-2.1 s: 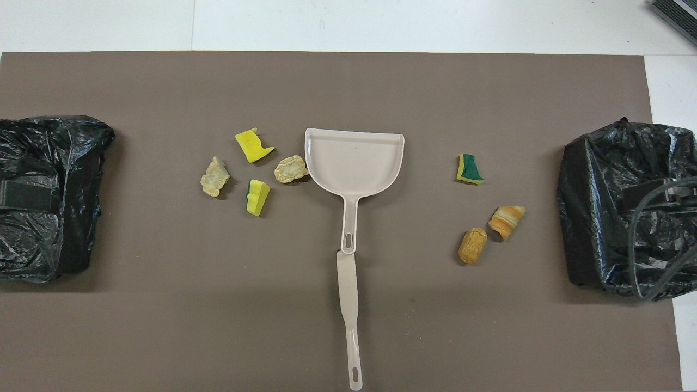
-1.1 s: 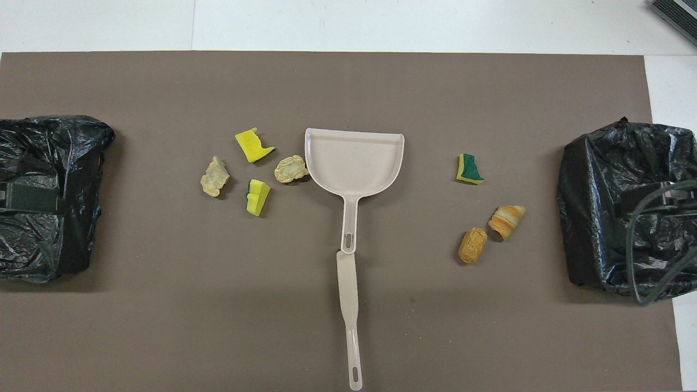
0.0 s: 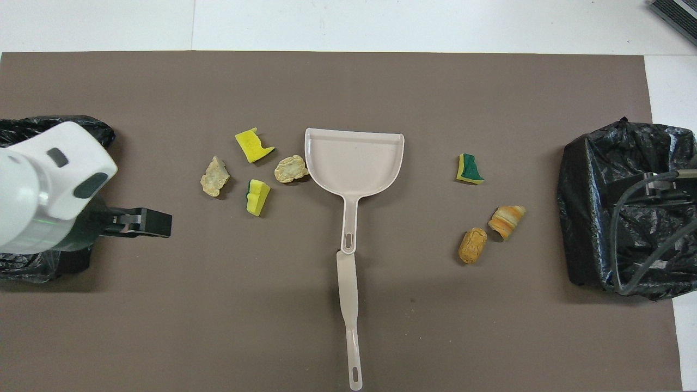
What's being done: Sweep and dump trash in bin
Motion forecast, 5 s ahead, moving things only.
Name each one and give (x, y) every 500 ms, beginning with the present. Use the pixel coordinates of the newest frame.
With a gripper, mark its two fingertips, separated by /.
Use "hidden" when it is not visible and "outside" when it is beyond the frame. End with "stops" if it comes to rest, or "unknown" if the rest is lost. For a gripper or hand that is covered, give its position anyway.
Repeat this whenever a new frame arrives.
beige hand brush: (348, 320) (348, 320) (348, 320) (348, 320) (348, 320) (348, 320) (331, 316) (289, 309) (245, 294) (193, 255) (172, 211)
robot's left gripper: (168, 229)/(107, 229) (270, 255)/(217, 257) (343, 297)/(296, 298) (364, 319)/(321, 318) (368, 336)/(327, 332) (353, 332)/(339, 331) (332, 330)/(321, 329) (296, 327)/(285, 326) (252, 312)/(241, 309) (191, 274)/(179, 273) (171, 218)/(160, 220)
robot's right gripper: (667, 200)/(605, 199) (631, 184)/(572, 186) (569, 176)/(517, 180) (483, 174)/(436, 172) (422, 183)/(377, 178) (386, 193)/(342, 186) (383, 198)/(341, 189) (373, 210)/(333, 203) (371, 220)/(336, 214) (362, 230)/(332, 225) (355, 231)/(342, 229)

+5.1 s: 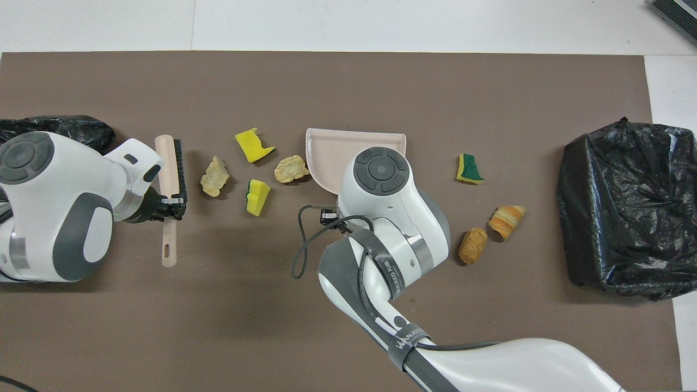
beige dustpan: (355, 187) (354, 172) (366, 165) (378, 176) (381, 183) (374, 186) stops
beige hand brush: (170, 200) (181, 203) (184, 203) (203, 207) (243, 211) (285, 221) (288, 216) (229, 181) (245, 179) (284, 198) (316, 218)
yellow sponge piece: (254, 145) (254, 145) (254, 145) (254, 145) (257, 144) (266, 146) (270, 148) (270, 148) (286, 150) (318, 164) (351, 180)
yellow sponge chunk with green back: (257, 197) (257, 197) (257, 197) (260, 197) (274, 198) (318, 206) (344, 213) (345, 213) (348, 216) (350, 220) (354, 224)
pale croissant piece: (215, 176) (215, 176) (215, 176) (227, 176) (258, 176) (300, 182) (319, 189) (316, 191) (318, 192) hidden hidden
pale round bread piece: (291, 169) (291, 169) (291, 169) (291, 169) (295, 168) (316, 164) (323, 163) (320, 164) (323, 165) (343, 181) (367, 199)
robot's left gripper: (176, 214)/(165, 216) (187, 216)/(176, 218) (189, 214)/(178, 216) (215, 218)/(204, 220) (250, 222)/(240, 225) (297, 231)/(286, 235) (319, 237)/(308, 240) (225, 192)/(214, 192) (244, 192)/(234, 190) (288, 215)/(278, 212) (312, 238)/(301, 234)
robot's right gripper: (357, 230)/(344, 229) (387, 217)/(374, 222) (420, 200)/(412, 211) (437, 197)/(432, 209) (438, 195)/(435, 208) (427, 197)/(424, 210) (424, 197)/(421, 210) (424, 197)/(421, 210) (427, 201)/(423, 214) (428, 208)/(424, 221) (415, 211)/(411, 223)

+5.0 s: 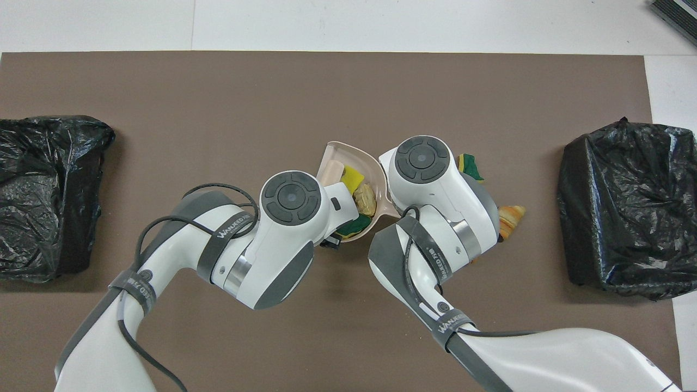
beige dustpan: (372, 192) (372, 187) (401, 184) (489, 189) (574, 197) (649, 194) (691, 192) (695, 204) (695, 207) (695, 206) (696, 200)
beige hand brush: (319, 219) (267, 209) (246, 239) (300, 282) (329, 297) (333, 306) stops
yellow sponge piece: (351, 180) (349, 178) (373, 173) (447, 176) (530, 181) (608, 180) (661, 180) (666, 195) (646, 211) (629, 228) (637, 230)
yellow sponge chunk with green back: (353, 224) (366, 218) (396, 215) (482, 217) (569, 225) (645, 224) (689, 223) (696, 234) hidden (695, 236) (696, 230)
pale croissant piece: hidden (338, 216) (364, 216) (448, 223) (534, 231) (609, 229) (657, 228) (670, 238) (655, 246) (627, 254) (626, 254)
pale round bread piece: (366, 199) (376, 192) (403, 185) (483, 184) (568, 190) (646, 189) (692, 187) (695, 198) (676, 200) (648, 196) (654, 193)
robot's left gripper: (313, 238)/(303, 234) (271, 224)/(259, 223) (256, 254)/(242, 256) (305, 294)/(293, 295) (336, 306)/(325, 309) (340, 316)/(329, 318) (351, 305)/(315, 312) (317, 246)/(277, 262) (240, 229)/(196, 242) (176, 220)/(130, 229) (127, 206)/(78, 213)
robot's right gripper: (415, 211)/(411, 223) (428, 200)/(425, 213) (466, 189)/(464, 203) (548, 177)/(550, 193) (643, 182)/(647, 199) outside outside outside outside outside outside

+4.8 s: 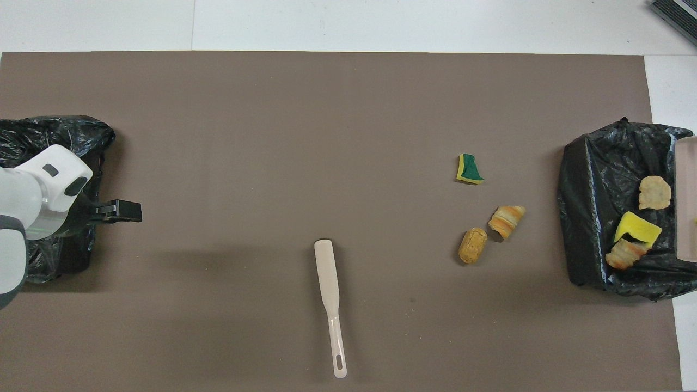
beige dustpan: (696, 199) (695, 200) (696, 185) (696, 185) hidden (692, 183) (666, 170) (630, 162) (566, 159) (475, 157) (401, 160)
yellow sponge chunk with green back: (696, 226) (695, 235) hidden (694, 215) (676, 216) (649, 217) (640, 218) (640, 218) hidden (640, 218) (640, 218)
robot's left gripper: (135, 215)/(88, 221) (104, 194)/(49, 201) (69, 201)/(5, 206) (60, 204)/outside (58, 202)/outside stops
robot's right gripper: outside outside outside outside outside outside outside outside/(691, 228) (609, 215)/(591, 218) (490, 208)/(474, 209) (405, 205)/(390, 204)

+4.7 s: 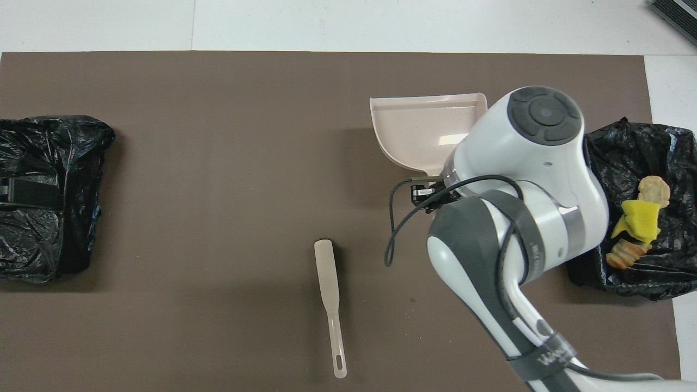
beige dustpan: (429, 160) (374, 159) (342, 162) (337, 164) stops
beige hand brush: (331, 308) (331, 308) (331, 308) (331, 308) (331, 308) (331, 308) (331, 308) (332, 308) (333, 308) (357, 302) (402, 280)
robot's left gripper: (55, 202)/outside (55, 202)/outside (55, 202)/outside (55, 202)/outside (55, 202)/outside (55, 202)/outside (55, 202)/outside (55, 202)/outside (98, 199)/(32, 198) (260, 162)/(206, 166) (341, 173)/(296, 174)
robot's right gripper: (442, 208)/(426, 208) (375, 201)/(361, 201) (343, 204)/(330, 203) (336, 210)/(303, 207) (344, 235)/(302, 233) (355, 296)/(312, 295) (360, 339)/(319, 337) (352, 348)/(326, 347) (345, 347)/(330, 346) (348, 343)/(336, 342) (398, 325)/(385, 323)

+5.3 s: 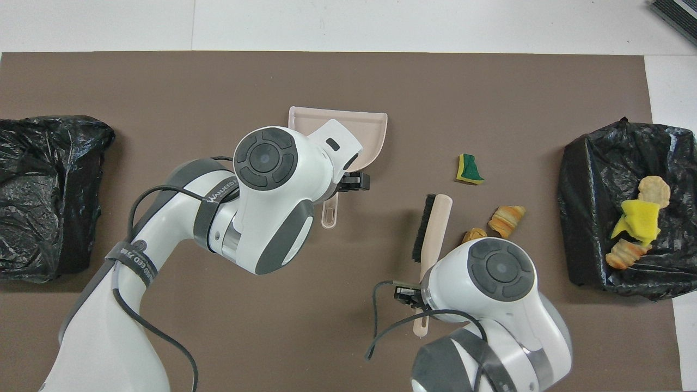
beige dustpan: (337, 164) (337, 164) (337, 164) (337, 163) (340, 160) (341, 158) (342, 157) (342, 150) (287, 158) (291, 194) (295, 208)
beige hand brush: (430, 265) (490, 254) (530, 255) (521, 249) (478, 248) (476, 228) (506, 195) (502, 199) (495, 224) (503, 239) (513, 256)
green-topped sponge wedge: (469, 169) (469, 169) (469, 169) (469, 169) (469, 169) (469, 169) (469, 169) (465, 175) (455, 209) (461, 223) (463, 228)
striped croissant piece: (506, 221) (506, 221) (506, 221) (494, 221) (453, 220) (431, 219) (428, 219) (428, 219) (427, 223) (423, 227) (421, 228)
golden bread roll: (472, 245) (472, 245) (472, 245) (468, 247) (452, 255) (445, 262) stops
robot's left gripper: (354, 183)/(311, 183) (354, 208)/(313, 206) (349, 204)/(310, 199) (337, 207)/(327, 205) (322, 201)/(319, 199) (334, 205)/(307, 195) (331, 200)/(306, 190) (309, 192)/(299, 184) (232, 183)/(227, 169) (239, 208)/(238, 194) (248, 221)/(247, 207)
robot's right gripper: (426, 306)/(414, 304) (495, 294)/(482, 292) (550, 296)/(536, 296) (540, 284)/(527, 285) (492, 288)/(479, 289) (482, 273)/(469, 274) (538, 221)/(526, 227) (529, 227)/(519, 233) (528, 257)/(519, 264) (528, 285)/(518, 293) (540, 291)/(529, 296)

